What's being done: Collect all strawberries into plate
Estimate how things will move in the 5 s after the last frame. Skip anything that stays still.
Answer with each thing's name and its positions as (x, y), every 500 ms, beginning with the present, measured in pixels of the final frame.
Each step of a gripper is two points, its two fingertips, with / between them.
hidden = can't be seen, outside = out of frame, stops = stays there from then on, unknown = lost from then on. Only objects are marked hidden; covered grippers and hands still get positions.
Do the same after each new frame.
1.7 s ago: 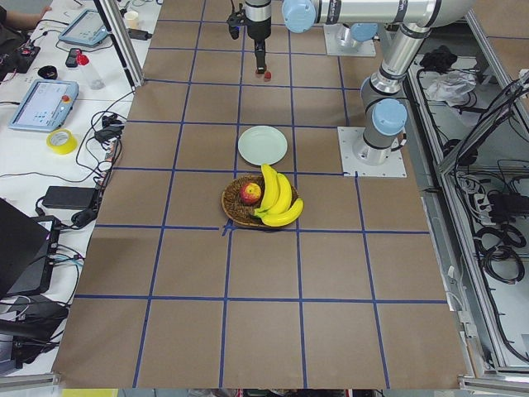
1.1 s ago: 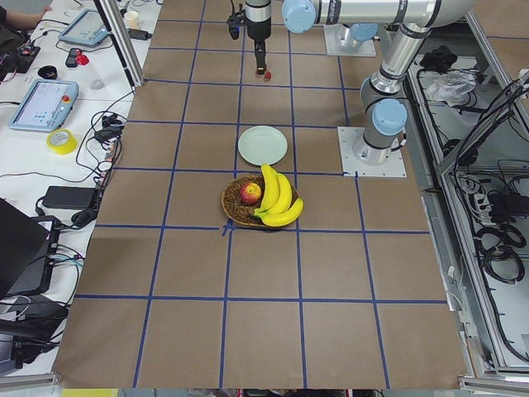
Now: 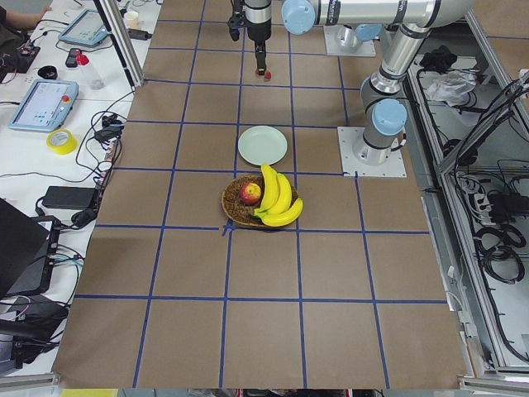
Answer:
red strawberry: (267, 75) (267, 75) (267, 75) (267, 75) (267, 75) (267, 75) (265, 83) (263, 91) (261, 98) (262, 103) (263, 108)
robot's right gripper: (241, 21)/(247, 10) (244, 47)/(254, 37) (254, 69)/(265, 59) (261, 77)/(273, 68) (263, 79)/(275, 71) (266, 79)/(271, 76) (265, 81)/(269, 78) (261, 97)/(265, 94) (261, 102)/(265, 99) (259, 98)/(269, 89) (253, 76)/(263, 65)

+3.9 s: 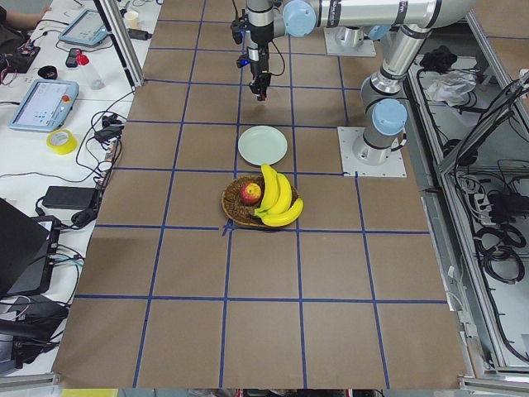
red strawberry: (261, 98) (262, 103) (263, 107) stops
red strawberry: hidden hidden hidden (259, 72) (259, 72) (259, 72) (259, 72) (258, 74) (257, 81) (256, 89) (255, 95)
robot's right gripper: (261, 102)/(265, 99) (259, 100)/(269, 92) (254, 79)/(265, 68) (254, 73)/(256, 60) (260, 76)/(253, 64) (261, 76)/(252, 65) (261, 76)/(254, 68) (258, 75)/(255, 70) (254, 80)/(253, 76) (256, 91)/(257, 87) (255, 99)/(257, 95)

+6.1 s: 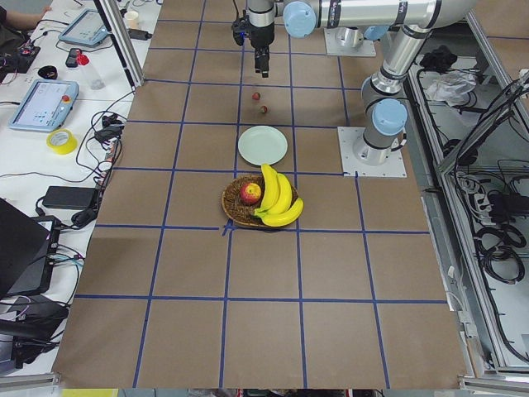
red strawberry: hidden hidden hidden hidden hidden (269, 79) (271, 89) (273, 98) (274, 104) stops
robot's right gripper: (258, 72)/(260, 59) (264, 67)/(267, 55) (264, 72)/(267, 62) (264, 72)/(266, 67) (262, 72)/(264, 68) (273, 86)/(275, 82) (276, 103)/(278, 99) (275, 108)/(278, 102) (272, 93)/(275, 80) (260, 51)/(261, 39) (253, 6)/outside

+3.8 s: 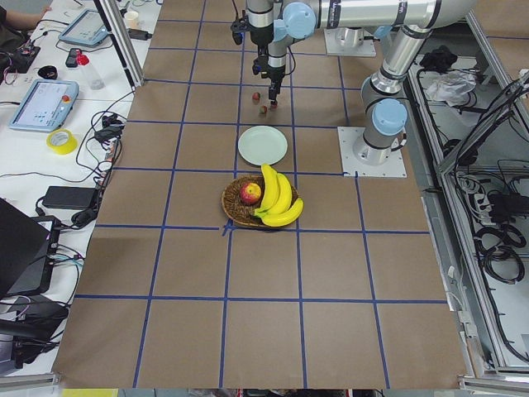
red strawberry: (264, 110) (264, 110) (264, 110) (264, 110) (264, 110) (264, 110) (264, 110) (262, 111) (258, 116) (253, 121) (252, 127)
robot's left gripper: (264, 79)/(264, 62) (264, 79)/(263, 63) (267, 84)/(265, 67) (271, 94)/(263, 79) (269, 106)/(258, 93) (267, 110)/(254, 99) (265, 114)/(252, 104) (263, 112)/(257, 107) (255, 109)/(252, 105) (248, 117)/(247, 114) (253, 141)/(253, 137)
robot's right gripper: (274, 104)/(277, 95) (264, 69)/(265, 57) (256, 29)/(256, 17) outside outside outside stops

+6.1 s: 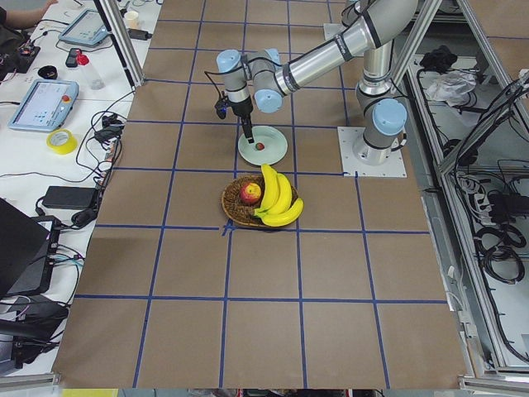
red strawberry: hidden hidden hidden (274, 104) (271, 105) (267, 105) (261, 111) (255, 119) (254, 126) (253, 134) (252, 137)
robot's left gripper: (252, 143)/(251, 130) (252, 112)/(249, 98) (269, 107)/(262, 94) (279, 108)/(269, 96) (281, 108)/(272, 99) (275, 108)/(271, 104) (261, 109)/(257, 105) (259, 127)/(256, 122) (263, 143)/(260, 135) (260, 130)/(253, 115) (260, 103)/(251, 89)

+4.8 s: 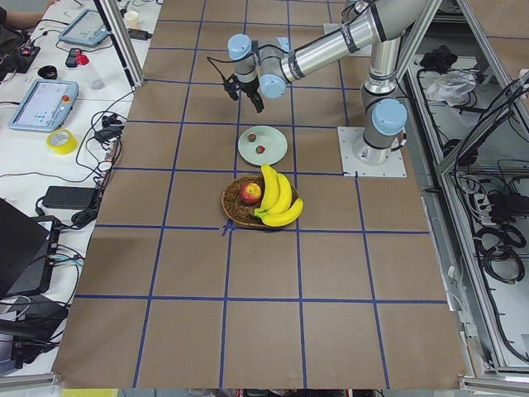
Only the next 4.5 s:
red strawberry: hidden hidden (256, 97) (253, 103) (249, 111) (248, 121) (256, 135) (258, 140) stops
robot's left gripper: (260, 112)/(250, 98) (260, 101)/(252, 87) (261, 103)/(255, 93) (255, 100)/(252, 95) (245, 109)/(243, 104) (250, 124)/(249, 119) (259, 139)/(258, 133) (257, 141)/(255, 127) (243, 116)/(242, 99) (250, 72)/(250, 56)

